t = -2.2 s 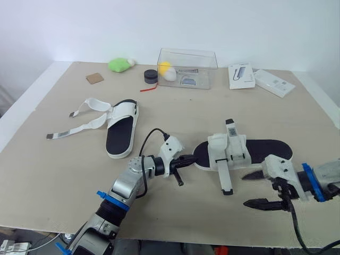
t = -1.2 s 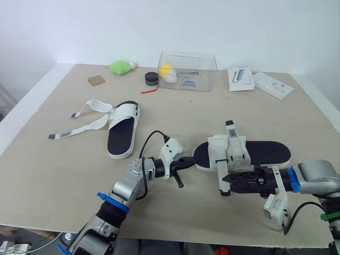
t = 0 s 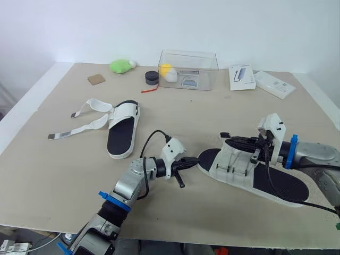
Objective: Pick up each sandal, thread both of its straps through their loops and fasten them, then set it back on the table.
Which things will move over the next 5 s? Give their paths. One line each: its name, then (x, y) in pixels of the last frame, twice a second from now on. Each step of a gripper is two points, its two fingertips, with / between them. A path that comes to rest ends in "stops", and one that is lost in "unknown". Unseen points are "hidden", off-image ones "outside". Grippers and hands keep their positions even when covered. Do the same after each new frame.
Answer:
white sandal with black insole: (251, 173) (251, 172) (252, 171) (252, 170) (254, 169) (256, 167) (258, 166) (258, 166) (258, 166) (256, 166) (252, 165)
left gripper: (200, 160)/(198, 158) (206, 157)/(204, 155) (212, 153)/(210, 151) (217, 151)/(216, 149) (219, 154)/(217, 151) (221, 156)/(219, 154) (222, 158)/(220, 156) (222, 158)/(220, 156) (222, 159)/(220, 156) (217, 156)/(212, 148) (208, 148)/(194, 129)
right gripper: (225, 141)/(227, 140) (226, 140)/(229, 139) (227, 140)/(230, 139) (229, 139)/(231, 138) (233, 139)/(236, 138) (238, 139)/(241, 137) (241, 138)/(247, 134) (236, 135)/(254, 122) (237, 130)/(256, 112) (252, 130)/(264, 123) (276, 142)/(268, 163)

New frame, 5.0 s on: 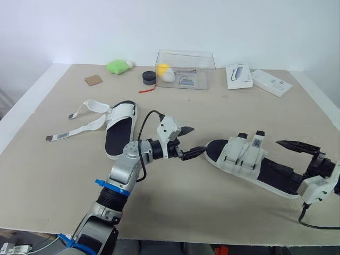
white sandal with black insole: (252, 165) (253, 153) (255, 141) (292, 143) (309, 148) (310, 150) (312, 152) stops
white sandal with black insole: (117, 127) (116, 127) (115, 128) (115, 128) (115, 128) (116, 127) (118, 126) (118, 125) (125, 128) (139, 136) (151, 151)
left gripper: (208, 148)/(194, 129) (209, 146)/(196, 126) (211, 143)/(197, 124) (210, 142)/(197, 123) (208, 141)/(195, 122) (172, 129)/(157, 116) (114, 111)/(97, 107) (116, 109)/(106, 104) (128, 114)/(126, 115) (147, 128)/(145, 130) (159, 151)/(157, 152)
right gripper: (276, 142)/(268, 163) (270, 134)/(265, 147) (264, 125)/(262, 132) (301, 127)/(298, 132) (325, 124)/(313, 140) (276, 123)/(268, 133) (188, 130)/(196, 117) (165, 131)/(177, 113) (173, 129)/(186, 111) (185, 130)/(196, 113) (191, 139)/(202, 121)

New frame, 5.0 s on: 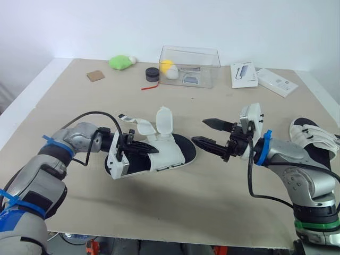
white sandal with black insole: (314, 152) (314, 152) (314, 152) (314, 152) (314, 152) (312, 152) (310, 151) (307, 150) stops
left gripper: (159, 151)/(157, 152) (158, 134)/(150, 151) (154, 131)/(150, 144) (159, 142)/(156, 144) (162, 142)/(159, 146) (156, 132)/(148, 140) (138, 130)/(129, 117) (149, 116)/(146, 119) (150, 117)/(147, 118) (151, 115)/(149, 115) (154, 108)/(152, 108)
right gripper: (191, 139)/(202, 121) (191, 139)/(202, 121) (188, 141)/(198, 123) (186, 140)/(197, 122) (187, 143)/(197, 126) (186, 147)/(195, 134) (183, 153)/(186, 152) (180, 155)/(183, 153) stops

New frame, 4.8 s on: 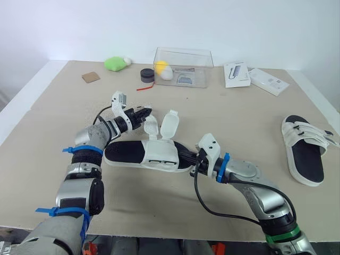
left gripper: (152, 109)/(150, 111) (157, 105)/(155, 103) (164, 154)/(162, 157) (161, 156)/(160, 159) (159, 159)/(158, 162) (157, 156)/(155, 156) (162, 154)/(158, 152) (163, 144)/(161, 157) (158, 137)/(157, 154) (154, 133)/(153, 145) (150, 130)/(149, 136)

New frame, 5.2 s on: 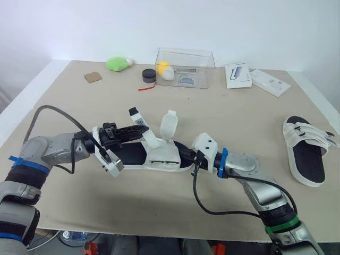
white sandal with black insole: (151, 152) (151, 153) (150, 155) (149, 156) (148, 156) (148, 156) (147, 155) stops
left gripper: (149, 128)/(147, 133) (162, 143)/(159, 148) (149, 122)/(154, 142) (143, 155)/(144, 162) (140, 204)/(134, 190) (155, 202)/(151, 196) (150, 163)/(148, 163) (148, 143)/(146, 144) (151, 150)/(149, 150) (155, 156)/(152, 157) (156, 161)/(154, 161)

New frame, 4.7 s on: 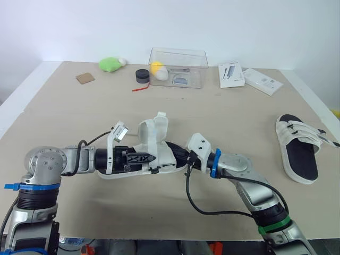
left gripper: (156, 158)/(154, 158) (156, 163)/(154, 163) (134, 190)/(127, 178) (142, 195)/(137, 187) (149, 200)/(147, 197) (146, 202)/(145, 190) (136, 203)/(136, 173) (136, 214)/(146, 189) (144, 215)/(154, 197) (151, 207)/(153, 205) (158, 194)/(159, 192)

